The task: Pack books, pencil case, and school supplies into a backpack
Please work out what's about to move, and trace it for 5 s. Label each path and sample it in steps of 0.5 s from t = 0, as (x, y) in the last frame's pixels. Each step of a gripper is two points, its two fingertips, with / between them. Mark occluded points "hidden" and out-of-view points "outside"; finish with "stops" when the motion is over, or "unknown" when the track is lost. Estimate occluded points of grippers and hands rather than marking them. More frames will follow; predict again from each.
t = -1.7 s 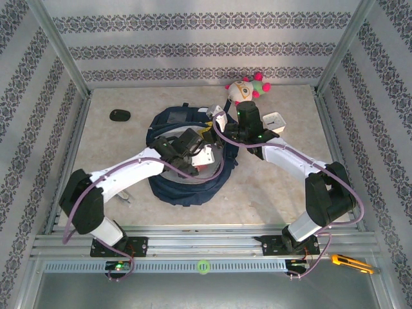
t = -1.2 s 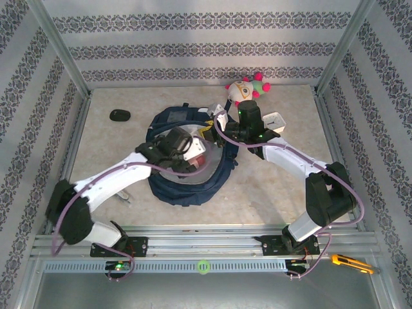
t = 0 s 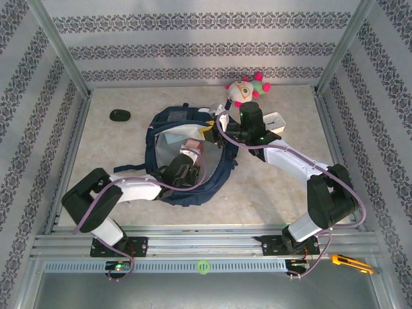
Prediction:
navy blue backpack: (191, 155) (191, 155) (191, 155) (192, 154) (196, 150) stops
left gripper: (195, 164)/(197, 167) (184, 159)/(186, 162) (174, 154)/(175, 157) (169, 152)/(169, 156) (184, 168)/(185, 171) (183, 166)/(183, 169) (177, 158)/(178, 162) (171, 151)/(172, 155) (171, 153)/(172, 156) (167, 156)/(168, 159) (167, 160)/(168, 162)
right gripper: (200, 129)/(200, 131) (198, 138)/(199, 143) (196, 148)/(198, 155) (197, 156)/(200, 165) (213, 163)/(213, 168) (217, 164)/(217, 168) stops

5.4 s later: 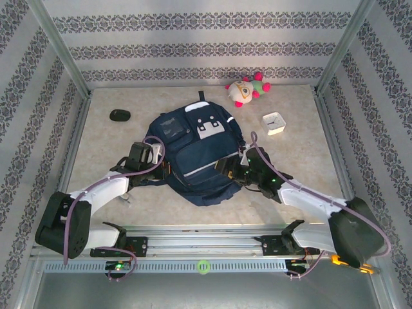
navy blue backpack: (197, 153) (197, 153) (194, 150) (191, 147) stops
left gripper: (170, 167)/(171, 171) (172, 170)/(172, 173) (180, 175)/(179, 179) (187, 174)/(186, 183) (184, 161)/(186, 182) (184, 151)/(187, 180) (190, 155)/(192, 170) (196, 158)/(198, 161) (195, 156)/(197, 158) (195, 153)/(196, 155) (192, 151)/(194, 154)
right gripper: (216, 163)/(215, 167) (220, 173)/(219, 176) (222, 168)/(220, 172) (224, 157)/(222, 161) (226, 148)/(224, 152) (225, 145)/(224, 149) (216, 162)/(216, 166) (207, 180)/(207, 183) (211, 174)/(210, 178) (214, 169)/(214, 172) (217, 165)/(217, 169)

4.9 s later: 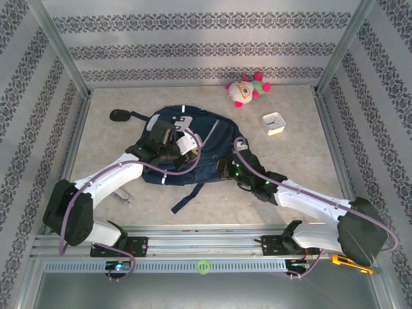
left gripper: (194, 151)/(196, 153) (184, 155)/(186, 157) (174, 156)/(175, 159) (164, 161)/(165, 164) (161, 153)/(162, 156) (173, 152)/(174, 155) (191, 163)/(193, 166) (192, 167)/(193, 171) (193, 167)/(195, 179) (200, 175)/(202, 184) (189, 178)/(190, 182)
right gripper: (217, 165)/(216, 168) (219, 168)/(219, 171) (218, 172)/(218, 175) (214, 178)/(214, 181) (207, 184)/(207, 187) (204, 184)/(204, 188) (205, 183)/(205, 186) (213, 175)/(214, 178) (218, 173)/(219, 176) stops

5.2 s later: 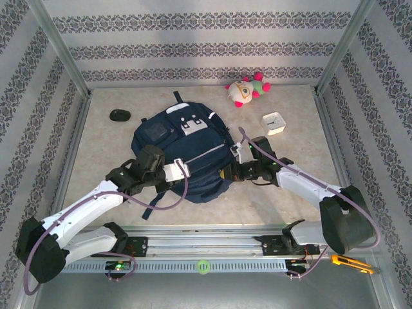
navy blue backpack: (184, 152) (184, 152) (182, 154) (178, 156) (178, 156) (177, 163) (176, 167) stops
left gripper: (180, 178)/(181, 181) (192, 176)/(194, 179) (195, 176)/(196, 180) (185, 168)/(190, 186) (198, 156)/(205, 177) (191, 169)/(195, 180) (185, 178)/(186, 182) (185, 164)/(191, 189) (187, 162)/(192, 194) (180, 159)/(187, 188) (177, 158)/(184, 187)
right gripper: (220, 173)/(221, 176) (221, 171)/(221, 174) (221, 169)/(221, 172) (212, 174)/(212, 178) (212, 174)/(212, 178) (221, 161)/(221, 165) (227, 149)/(227, 153) (220, 145)/(225, 154) (223, 155)/(228, 165) (223, 168)/(225, 173) (217, 176)/(218, 179)

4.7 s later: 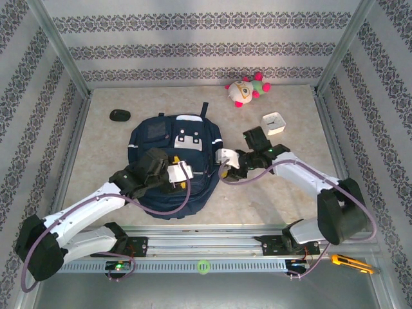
left gripper: (178, 158)/(185, 186) (179, 159)/(185, 189) (184, 165)/(187, 188) (182, 174)/(183, 178) stops
right gripper: (223, 173)/(224, 176) (215, 176)/(216, 180) (217, 174)/(218, 177) (219, 170)/(220, 173) (212, 168)/(214, 171) (209, 162)/(212, 165) (210, 151)/(212, 154) (208, 154)/(210, 157) (205, 168)/(207, 171) (205, 164)/(207, 174) (204, 164)/(206, 171)

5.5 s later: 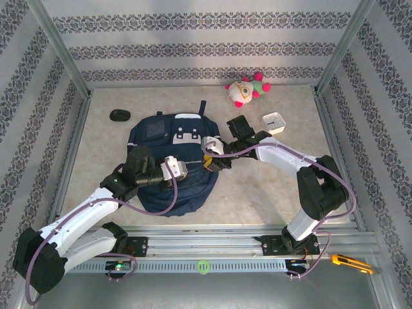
navy blue backpack: (174, 164) (174, 163) (178, 160) (178, 160) (179, 160) (178, 160) (175, 159) (175, 159) (183, 155) (197, 150) (200, 149)
left gripper: (180, 174)/(181, 178) (182, 172)/(183, 175) (191, 165)/(192, 168) (194, 164)/(195, 167) (198, 163)/(198, 166) (200, 162)/(200, 166) (195, 162)/(195, 166) (171, 161)/(172, 166) (173, 163)/(174, 166) (180, 153)/(180, 157) (177, 149)/(178, 154)
right gripper: (203, 164)/(205, 167) (204, 162)/(205, 165) (201, 165)/(203, 169) (203, 159)/(204, 162) (204, 152)/(206, 156) (205, 150)/(206, 154) (203, 155)/(204, 158) (203, 157)/(204, 160) (204, 162)/(204, 165) stops

